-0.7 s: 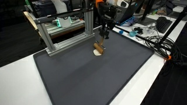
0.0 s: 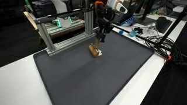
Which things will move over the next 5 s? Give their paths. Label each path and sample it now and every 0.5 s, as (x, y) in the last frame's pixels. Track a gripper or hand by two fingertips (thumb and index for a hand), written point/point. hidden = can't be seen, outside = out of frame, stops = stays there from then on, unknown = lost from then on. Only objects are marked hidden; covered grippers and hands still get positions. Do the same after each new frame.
wooden dough roller: (94, 49) (92, 51) (96, 47) (98, 49) (101, 48) (109, 43) (107, 32) (105, 28) (105, 20) (96, 11) (94, 15)
human hand: outside outside outside outside outside outside (111, 12)/(112, 14) (114, 10)/(114, 12) (113, 9)/(114, 11) (115, 10)/(116, 12) (114, 10)/(115, 11)
gripper: (102, 37)/(100, 35) (100, 40)/(97, 37) (104, 33)/(101, 31) (107, 37)/(104, 34) (111, 37)/(107, 34) (115, 34)/(111, 31) (113, 15)/(111, 13) (108, 12)/(107, 10) (105, 3)/(106, 2) outside outside

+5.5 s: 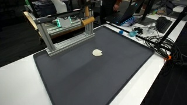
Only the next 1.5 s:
wooden dough roller: (88, 19) (82, 19) (81, 21) (81, 23)
gripper: (83, 1)/outside (77, 2)/(82, 1) (76, 2)/(82, 1) outside

